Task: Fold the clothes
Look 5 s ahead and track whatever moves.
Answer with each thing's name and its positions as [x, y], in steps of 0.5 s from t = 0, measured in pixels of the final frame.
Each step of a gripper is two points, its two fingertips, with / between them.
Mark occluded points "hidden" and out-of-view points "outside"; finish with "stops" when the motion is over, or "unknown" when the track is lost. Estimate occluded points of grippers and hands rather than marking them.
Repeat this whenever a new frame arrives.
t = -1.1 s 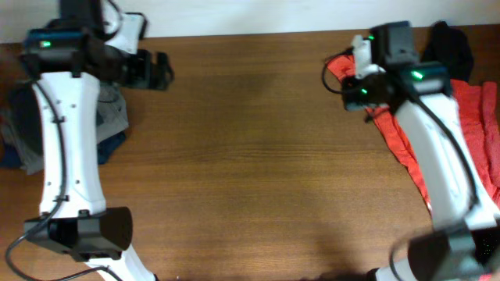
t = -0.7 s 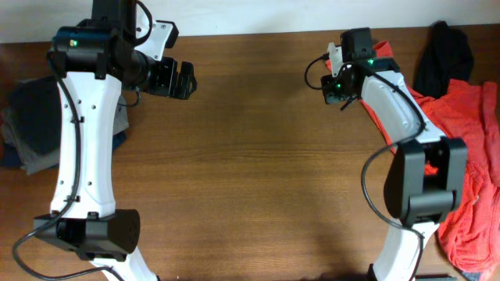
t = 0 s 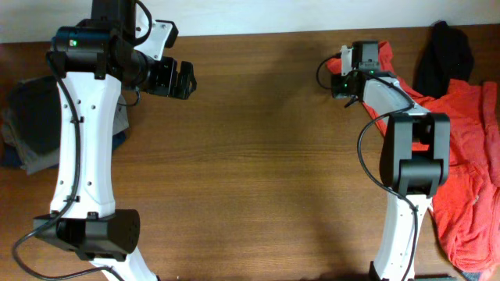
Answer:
red shirt: [445, 145] [454, 150] [449, 147] [442, 143] [440, 147] [437, 151] stops
robot's left gripper: [155, 80]/[195, 86] [155, 82]/[195, 88] [152, 82]/[193, 88] [150, 79]/[191, 86] [150, 81]/[191, 87] [149, 82]/[190, 88] [131, 104]/[176, 106] [98, 120]/[154, 122] [87, 159]/[137, 152] [96, 167]/[143, 160] [96, 167]/[143, 160]
robot's right gripper: [342, 83]/[343, 83] [406, 88]/[409, 89] [379, 82]/[388, 84] [372, 45]/[407, 45] [438, 59]/[479, 79] [408, 60]/[448, 74] [397, 90]/[444, 97] [389, 140]/[443, 141] [378, 172]/[427, 176] [371, 173]/[417, 176] [378, 175]/[426, 179]

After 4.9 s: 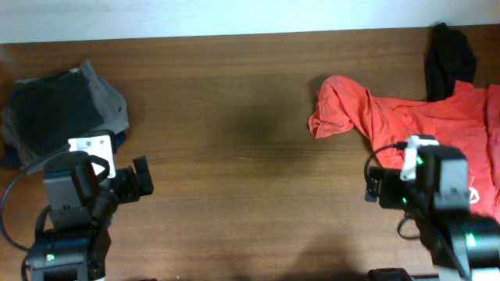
robot's left gripper: [96, 167]/[143, 160] [96, 167]/[143, 160] [96, 168]/[143, 161] [96, 168]/[143, 161] [96, 168]/[143, 161] [96, 168]/[144, 161] [121, 180]/[161, 175] [109, 167]/[155, 165] [122, 178]/[165, 177] stops
robot's right gripper: [371, 173]/[418, 176] [401, 192]/[455, 198] [380, 163]/[427, 166] [358, 168]/[399, 169] stops

